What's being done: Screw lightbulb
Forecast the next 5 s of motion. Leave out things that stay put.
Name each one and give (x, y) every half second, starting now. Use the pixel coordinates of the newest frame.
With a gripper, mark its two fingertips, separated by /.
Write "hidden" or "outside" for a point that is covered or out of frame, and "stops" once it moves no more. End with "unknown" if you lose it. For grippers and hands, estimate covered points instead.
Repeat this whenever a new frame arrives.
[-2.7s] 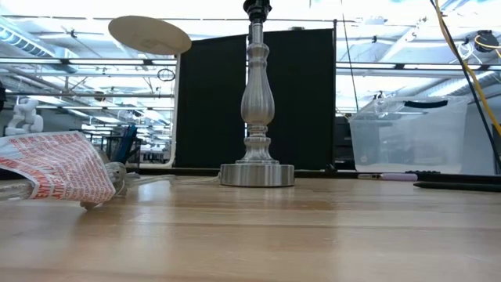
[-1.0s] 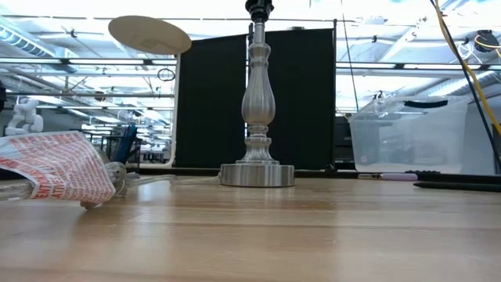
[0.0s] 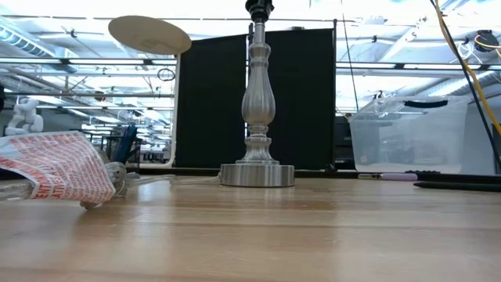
robot's right gripper: outside outside outside outside outside (303, 9)/(303, 9) outside outside outside outside outside

